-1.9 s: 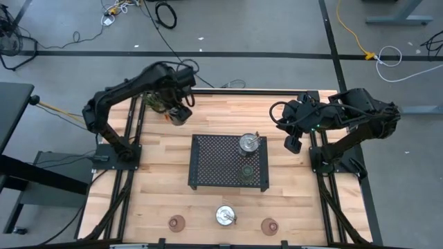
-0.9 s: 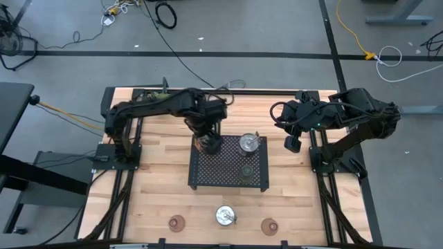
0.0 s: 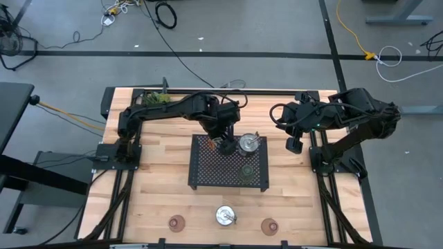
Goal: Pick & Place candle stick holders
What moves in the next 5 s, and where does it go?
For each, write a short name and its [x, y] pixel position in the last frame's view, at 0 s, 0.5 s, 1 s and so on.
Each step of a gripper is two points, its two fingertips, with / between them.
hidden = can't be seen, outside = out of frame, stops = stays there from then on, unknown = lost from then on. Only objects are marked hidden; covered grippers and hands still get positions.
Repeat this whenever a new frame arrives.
round metal candle holder: [225, 145] [228, 146] [228, 146] [228, 146] [229, 146] [230, 151] [231, 156] [231, 161] [231, 160] [231, 158] [231, 155]
robot's left gripper: [219, 136]/[230, 148] [223, 135]/[234, 147] [223, 136]/[234, 148] [223, 136]/[234, 148] [224, 136]/[235, 148] [224, 135]/[234, 148] [225, 135]/[234, 150] [228, 134]/[236, 148] [224, 135]/[232, 150] [222, 131]/[230, 146] [224, 126]/[232, 142]

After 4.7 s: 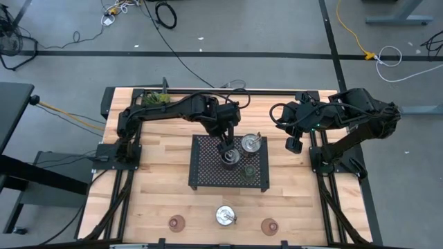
round metal candle holder: [230, 158] [231, 154] [231, 150] [231, 146] stops
robot's left gripper: [222, 129]/[230, 145] [225, 128]/[233, 144] [225, 124]/[233, 140] [223, 118]/[232, 134] [222, 116]/[231, 132] [204, 139]/[210, 156] [192, 164]/[198, 185] [160, 189]/[167, 210] [162, 205]/[171, 225] [166, 207]/[175, 224] [174, 211]/[178, 218]
robot's right gripper: [276, 126]/[277, 123] [276, 126]/[277, 123] [276, 126]/[277, 123] [275, 126]/[276, 122] [275, 126]/[276, 122] [275, 126]/[276, 122] [274, 128]/[275, 124] [261, 141]/[262, 138] [251, 156]/[252, 153] stops

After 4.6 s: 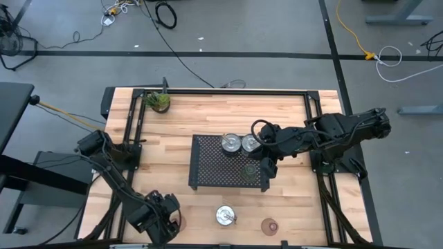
pink glass candlestick holder: [177, 223] [178, 223] hidden hidden [213, 174] [224, 172] [228, 172] stops
robot's left gripper: [167, 207]/[176, 224] [177, 213]/[178, 216] [177, 215]/[178, 216] [188, 196]/[188, 198] [209, 168]/[210, 170] [221, 167]/[222, 168] [228, 163]/[228, 165] stops

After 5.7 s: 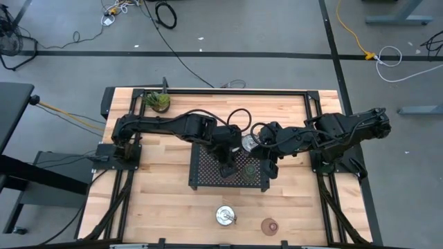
pink glass candlestick holder: [270, 227] [270, 227] [270, 227] [270, 227] [270, 227] [269, 229] [268, 228] [264, 217] [254, 201] [244, 189] [234, 178]
robot's left gripper: [231, 158]/[234, 165] [222, 158]/[225, 166] [203, 167]/[205, 176] [199, 175]/[201, 185] [201, 172]/[204, 182] [201, 171]/[204, 181] [201, 170]/[204, 180] [202, 168]/[206, 178] [203, 169]/[206, 179] [221, 168]/[222, 180] [224, 168]/[224, 179]
robot's right gripper: [250, 155]/[251, 152] [268, 189]/[268, 185] [284, 213]/[285, 210] [278, 220]/[280, 218] [277, 221]/[280, 218] [274, 229]/[277, 225] [275, 228]/[275, 228] [274, 218]/[274, 218] [263, 190]/[263, 189] [250, 174]/[250, 174] [240, 168]/[240, 168]

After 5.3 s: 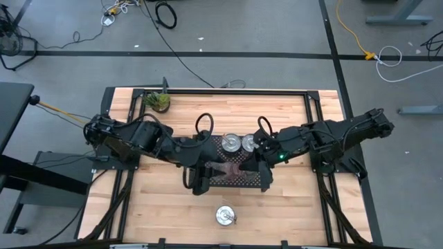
pink glass candlestick holder: [228, 171] [226, 170] [227, 165] [228, 162] [228, 157] [205, 142] [179, 141] [161, 142] [176, 160] [190, 174] [202, 169]
robot's left gripper: [226, 161]/[226, 172] [229, 155]/[229, 168] [235, 160]/[236, 174] [237, 162]/[237, 170] [237, 157]/[238, 165] [214, 141]/[216, 148] [197, 132]/[199, 140] [166, 137]/[169, 144] [181, 161]/[182, 167] [200, 166]/[200, 174] [210, 162]/[210, 169]
robot's right gripper: [238, 168]/[238, 168] [237, 168]/[237, 167] [235, 162]/[235, 162] [235, 163]/[235, 163] [238, 159]/[238, 156] [259, 156]/[256, 152] [274, 143]/[273, 139] [275, 145]/[274, 141] [273, 141]/[272, 138] stops

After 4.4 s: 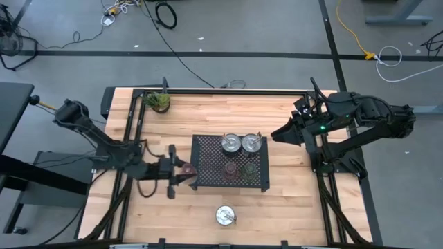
pink glass candlestick holder: [188, 174] [200, 170] [207, 169] stops
robot's left gripper: [196, 167]/[196, 174] [208, 162]/[208, 169] [216, 164]/[216, 171] [217, 160]/[217, 168] [217, 162]/[217, 170] [217, 160]/[217, 168] [217, 158]/[217, 166] [217, 158]/[217, 167] [216, 152]/[217, 164] [213, 147]/[213, 159] [198, 165]/[198, 181]

